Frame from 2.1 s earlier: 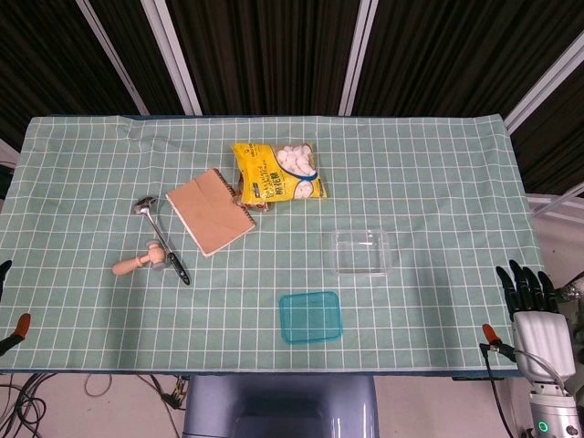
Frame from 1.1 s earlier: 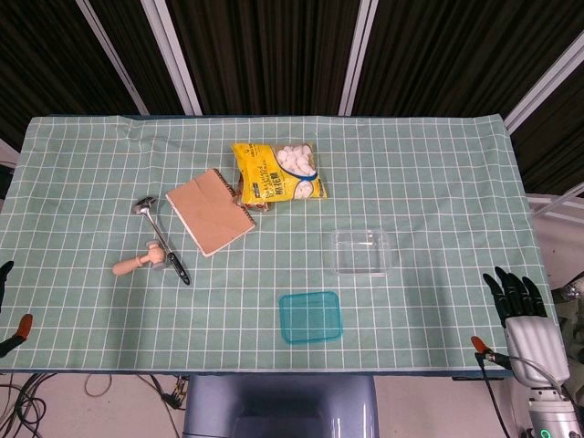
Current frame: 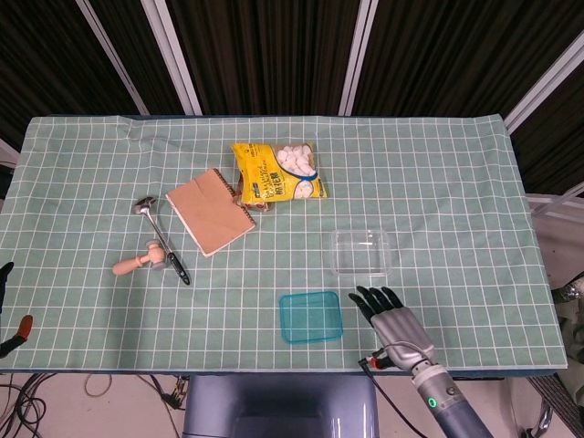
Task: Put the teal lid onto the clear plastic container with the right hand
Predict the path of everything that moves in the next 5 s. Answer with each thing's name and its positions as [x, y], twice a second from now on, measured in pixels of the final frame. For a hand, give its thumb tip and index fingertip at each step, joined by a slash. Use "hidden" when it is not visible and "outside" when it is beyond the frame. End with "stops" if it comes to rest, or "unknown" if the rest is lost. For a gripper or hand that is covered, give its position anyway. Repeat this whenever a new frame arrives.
right robot hand: [369, 360]/[349, 295] [332, 349]/[312, 291] [320, 346]/[302, 289] [316, 344]/[297, 287] [313, 346]/[296, 290] [311, 345]/[293, 290] stops

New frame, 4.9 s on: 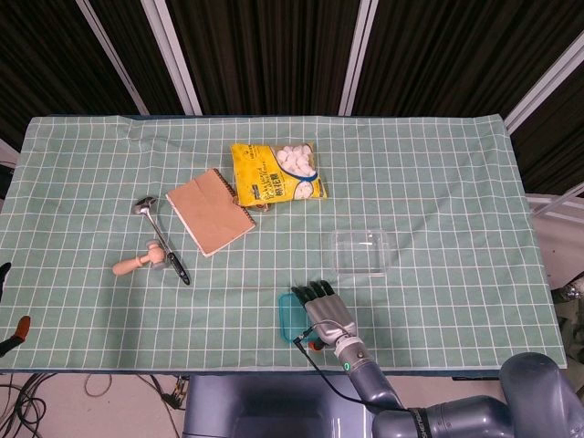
teal plastic lid: [310, 317] [309, 316] [308, 315] [307, 315] [306, 314] [306, 318] [320, 304] [349, 263] [354, 242] [359, 238] [364, 242]
right robot hand: [308, 344]/[292, 288] [309, 344]/[292, 288] [308, 342]/[291, 287] [308, 342]/[290, 287] [306, 341]/[288, 286] [308, 344]/[290, 287] [322, 333]/[306, 273] [348, 292]/[336, 232] [354, 269]/[341, 210] [360, 263]/[342, 206] [369, 266]/[350, 211]

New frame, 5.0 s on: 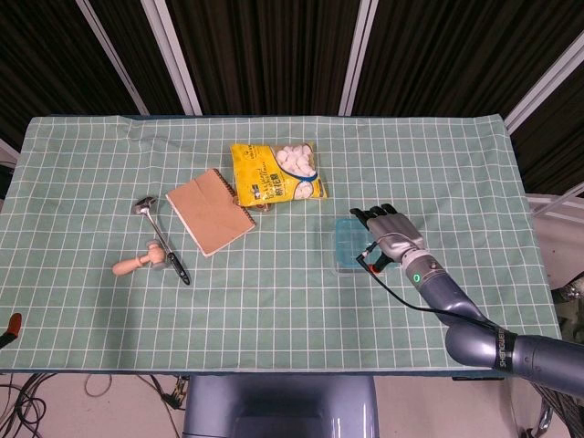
right robot hand: [369, 266]/[350, 211] [367, 275]/[347, 220] [368, 275]/[347, 221] [366, 275]/[346, 221] [366, 274]/[346, 221] [365, 273]/[346, 219] [363, 274]/[345, 220] [361, 274]/[343, 221] stops

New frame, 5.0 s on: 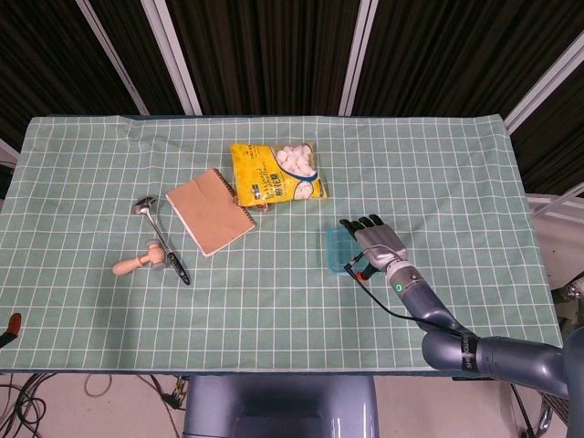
right robot hand: [357, 275]/[340, 222] [359, 274]/[343, 223] [361, 269]/[346, 215] [359, 253]/[350, 228] [366, 222]/[364, 218] [370, 226]/[369, 224] [379, 231]/[378, 229] [389, 241]/[388, 238] [381, 236]/[380, 233] [376, 237]/[375, 234] [377, 238]/[375, 235]

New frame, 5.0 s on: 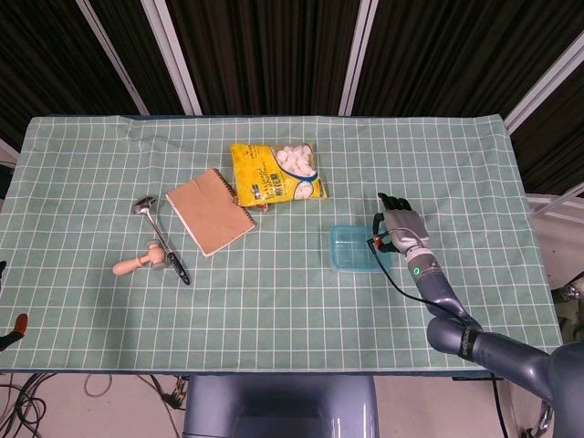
right robot hand: [377, 238]/[375, 235] [372, 239]/[371, 235] [370, 240]/[369, 237] [360, 246]/[358, 244] [339, 268]/[337, 265] [332, 270]/[330, 266] [337, 271]/[335, 267] [338, 271]/[336, 267] [338, 272]/[336, 268] [347, 247]/[345, 245] [341, 236]/[339, 234]

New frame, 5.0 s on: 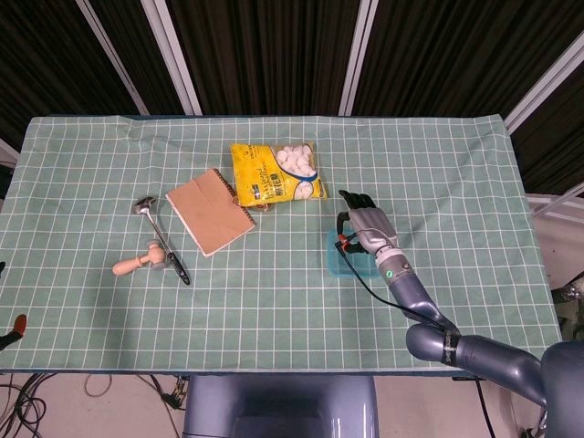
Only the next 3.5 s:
right robot hand: [341, 236]/[339, 234] [342, 235]/[340, 232] [340, 236]/[339, 234] [341, 236]/[340, 234] [343, 239]/[342, 237] [343, 240]/[341, 238] [351, 245]/[350, 235] [401, 259]/[400, 216]

